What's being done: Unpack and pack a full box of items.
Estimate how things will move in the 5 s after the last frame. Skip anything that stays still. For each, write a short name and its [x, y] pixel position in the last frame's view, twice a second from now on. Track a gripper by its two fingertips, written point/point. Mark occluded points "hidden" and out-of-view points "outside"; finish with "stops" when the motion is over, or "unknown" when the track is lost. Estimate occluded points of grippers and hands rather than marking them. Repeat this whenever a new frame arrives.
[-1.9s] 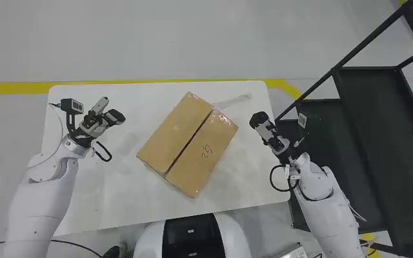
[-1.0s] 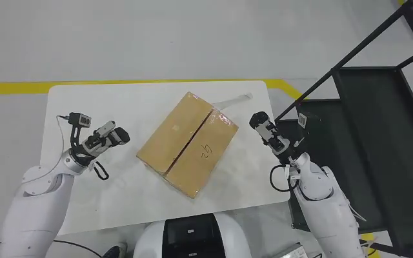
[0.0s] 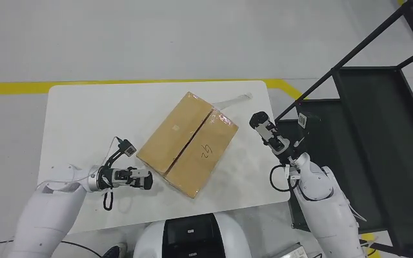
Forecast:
brown cardboard box: [187, 145] [189, 139] [185, 141] [181, 143] [177, 146] [171, 148] stops
robot's left gripper: [155, 181]/[148, 172] [149, 152]/[135, 141] [145, 137]/[128, 123] [141, 133]/[124, 120] [127, 126]/[106, 111] [100, 117]/[72, 105] [99, 119]/[69, 107] [97, 119]/[66, 108] [112, 122]/[84, 111] stops
robot's right gripper: [258, 127]/[254, 115] [258, 127]/[254, 115] [249, 116]/[253, 114] [230, 123]/[238, 124] [217, 150]/[225, 144] [201, 156]/[210, 149] [212, 155]/[215, 147] [222, 183]/[212, 166] [216, 213]/[212, 189] [213, 217]/[213, 192] [213, 217]/[213, 192]

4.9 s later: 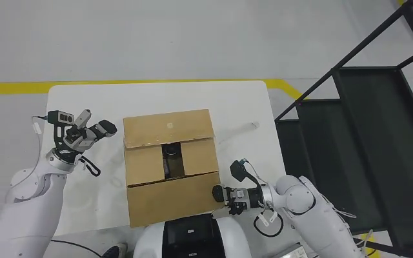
robot's left gripper: [115, 122]/[86, 112] [115, 122]/[86, 112] [115, 122]/[86, 112] [119, 128]/[84, 121] [139, 151]/[119, 148] [129, 149]/[103, 147] [132, 153]/[109, 146] [125, 133]/[92, 122] [127, 120]/[89, 105] [129, 105]/[91, 86] [130, 95]/[97, 76]
robot's right gripper: [213, 217]/[213, 192] [203, 230]/[207, 200] [192, 225]/[203, 199] [195, 236]/[200, 206] stops

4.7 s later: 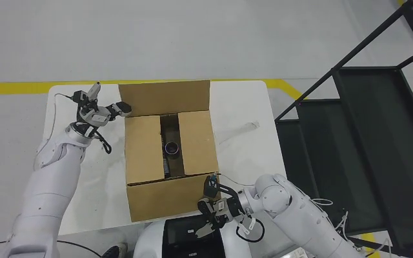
robot's left gripper: [130, 103]/[96, 83] [130, 92]/[100, 71] [134, 96]/[116, 74] [132, 101]/[126, 81] [116, 85]/[96, 67] [107, 106]/[79, 94] [99, 126]/[66, 119] stops
robot's right gripper: [198, 237]/[200, 207] [198, 237]/[200, 207] [198, 237]/[200, 207] [198, 237]/[200, 207] [198, 237]/[200, 207] [198, 237]/[200, 207] [198, 237]/[200, 207] [198, 237]/[200, 207] [192, 237]/[190, 206] [172, 196]/[178, 179] [165, 192]/[174, 176]

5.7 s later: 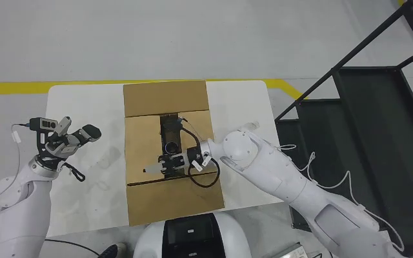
robot's left gripper: [99, 126]/[66, 119] [99, 126]/[66, 119] [99, 126]/[66, 119] [99, 126]/[66, 119] [99, 125]/[66, 118] [74, 115]/[24, 117] [90, 112]/[56, 103] [87, 117]/[63, 102] [91, 124]/[74, 109] [111, 133]/[112, 119] [124, 138]/[132, 126]
robot's right gripper: [145, 170]/[160, 165] [142, 150]/[162, 151] [149, 150]/[171, 153] [136, 165]/[154, 164] [116, 174]/[133, 163] [93, 194]/[113, 176] [86, 199]/[107, 179] [103, 182]/[119, 162] [156, 167]/[163, 150] [185, 160]/[187, 146] [191, 160]/[192, 147]

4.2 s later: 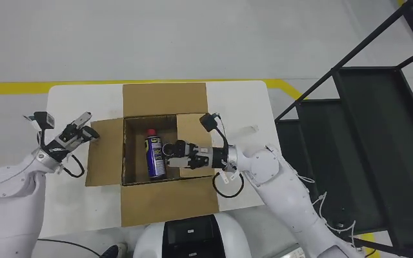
robot's left gripper: [97, 128]/[88, 113] [119, 135]/[124, 122] [122, 134]/[130, 123] [117, 122]/[107, 114] [153, 122]/[158, 115] [163, 126]/[173, 122] [169, 130]/[180, 126] [182, 134]/[200, 132] [197, 128]/[206, 127] [219, 126]/[229, 123] [223, 122]/[236, 120]
robot's right gripper: [170, 164]/[175, 148] [188, 160]/[190, 147] [191, 161]/[192, 148] [196, 160]/[195, 148] [213, 160]/[209, 149] [214, 162]/[209, 151] [214, 161]/[209, 151] [225, 166]/[218, 153] [226, 176]/[216, 159] [232, 207]/[213, 179] [237, 178]/[227, 162]

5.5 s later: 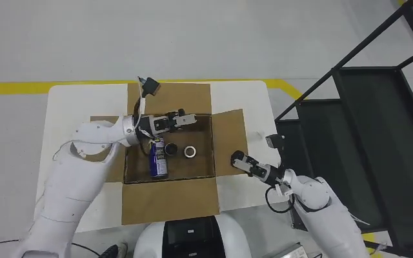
robot's left gripper: [190, 117]/[195, 119] [147, 108]/[134, 100] [137, 108]/[121, 100] [137, 108]/[121, 100] [137, 108]/[121, 100] [137, 108]/[121, 100] [137, 108]/[121, 100] [99, 97]/[85, 93] [86, 118]/[71, 112] [86, 118]/[71, 112] [48, 133]/[25, 123]
robot's right gripper: [235, 163]/[232, 156] [228, 155]/[232, 153] [221, 153]/[230, 155] [221, 149]/[230, 148] [193, 161]/[211, 148] [179, 163]/[207, 149] [178, 164]/[206, 150] [178, 164]/[206, 150] [178, 164]/[206, 150] [169, 166]/[198, 149] [156, 158]/[189, 142]

